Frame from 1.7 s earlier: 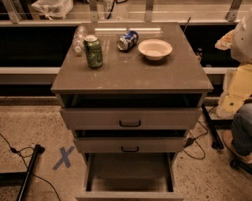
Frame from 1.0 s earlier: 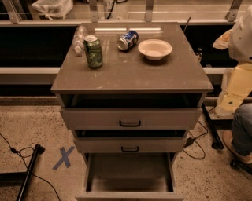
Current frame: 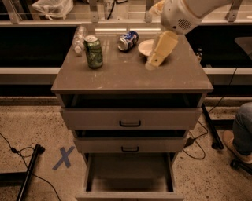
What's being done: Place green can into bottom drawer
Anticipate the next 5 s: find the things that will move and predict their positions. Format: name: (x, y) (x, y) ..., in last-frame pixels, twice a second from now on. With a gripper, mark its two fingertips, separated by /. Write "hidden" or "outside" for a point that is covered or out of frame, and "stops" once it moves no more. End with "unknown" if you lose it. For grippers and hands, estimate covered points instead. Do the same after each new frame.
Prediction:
robot gripper: (150, 67)/(150, 13) (134, 59)/(143, 9) (126, 56)/(139, 9) (117, 56)/(132, 9) (103, 55)/(123, 11) (93, 56)/(116, 17) (88, 58)/(111, 23) (83, 59)/(107, 27) (81, 60)/(106, 29) (79, 60)/(104, 31) (79, 57)/(98, 35)

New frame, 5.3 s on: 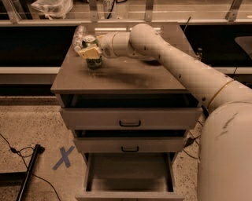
green can: (92, 52) (94, 48) (100, 40) (107, 42) (114, 60) (126, 66) (124, 76) (123, 96) (123, 104) (133, 122) (143, 135)
robot gripper: (80, 53)/(94, 38) (83, 49)/(96, 35) (89, 43)/(101, 24) (96, 47)/(109, 23) (102, 67)/(116, 42) (114, 73)/(128, 48) (112, 82)/(126, 59) (111, 104)/(119, 82) (111, 113)/(117, 91) (124, 134)/(127, 112) (136, 147)/(137, 126)

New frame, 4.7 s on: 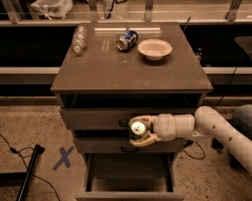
green can: (138, 130) (146, 138) (149, 148) (149, 155) (148, 155) (154, 161) (156, 168) (153, 174) (150, 174) (148, 174) (148, 176)
robot gripper: (131, 142)/(132, 120) (139, 150)/(139, 129) (143, 160)/(144, 140) (143, 166)/(145, 147) (142, 165)/(144, 147) (147, 169)/(151, 153) (149, 176)/(152, 161) (146, 181)/(150, 167) (143, 182)/(146, 167) (141, 181)/(144, 167) (141, 184)/(145, 164)

